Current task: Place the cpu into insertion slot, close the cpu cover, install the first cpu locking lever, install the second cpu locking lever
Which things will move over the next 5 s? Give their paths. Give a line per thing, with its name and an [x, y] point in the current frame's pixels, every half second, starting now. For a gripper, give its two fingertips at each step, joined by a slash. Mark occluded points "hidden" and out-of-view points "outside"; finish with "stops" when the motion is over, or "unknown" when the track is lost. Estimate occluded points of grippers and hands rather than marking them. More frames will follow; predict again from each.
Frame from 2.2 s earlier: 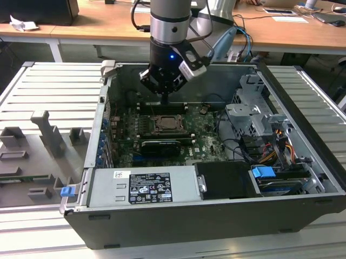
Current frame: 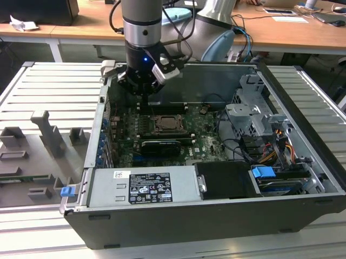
metal cpu locking lever: [152, 110] [152, 110] [152, 110] [152, 110] [156, 110] [161, 110] [165, 110] stops
gripper: [145, 106]/[145, 106] [145, 106]/[145, 106] [145, 104]/[145, 104] [146, 104]/[146, 104] [151, 103]/[150, 103] [160, 104]/[159, 104] [165, 104]/[165, 104] [166, 103]/[166, 103] [166, 104]/[166, 104] [167, 106]/[167, 106] [168, 107]/[168, 107]

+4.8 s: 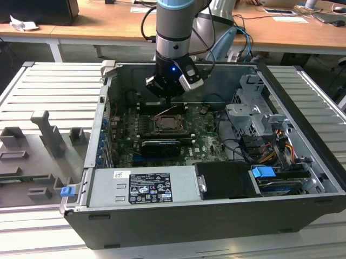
gripper: [168, 106]/[168, 106] [169, 107]/[168, 107] [171, 108]/[171, 108] [172, 110]/[172, 110] [173, 111]/[173, 111] [173, 113]/[173, 113] stops

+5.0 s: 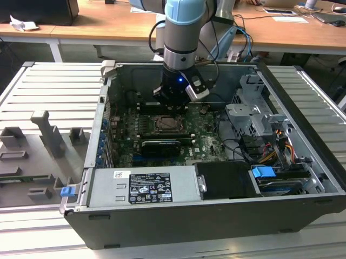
gripper: [173, 115]/[173, 115] [173, 116]/[173, 116] [173, 115]/[173, 115] [174, 112]/[173, 112] [174, 113]/[174, 113] [174, 113]/[174, 113] [174, 113]/[174, 113] [174, 113]/[174, 113] [174, 113]/[174, 113] [175, 107]/[174, 107] [175, 107]/[175, 107]

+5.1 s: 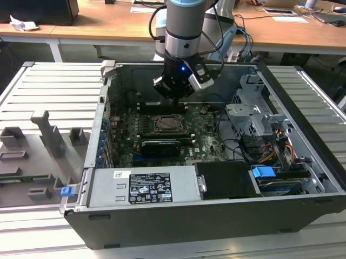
gripper: [175, 108]/[175, 108] [175, 108]/[175, 108] [175, 108]/[175, 108] [175, 110]/[175, 110] [175, 109]/[175, 109] [176, 111]/[176, 111] [177, 118]/[177, 118] [177, 121]/[177, 121] [176, 123]/[176, 123] [174, 125]/[174, 125] [170, 127]/[169, 127]

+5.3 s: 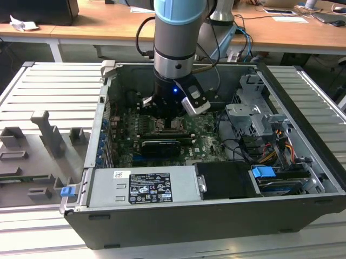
metal cpu locking lever: [169, 126] [168, 127] [168, 128] [167, 130] [167, 131] stops
gripper: [166, 127]/[166, 127] [163, 130]/[163, 130] [162, 130]/[162, 130] [159, 130]/[159, 130] [159, 133]/[158, 133] [157, 133]/[157, 133] [155, 134]/[155, 134] stops

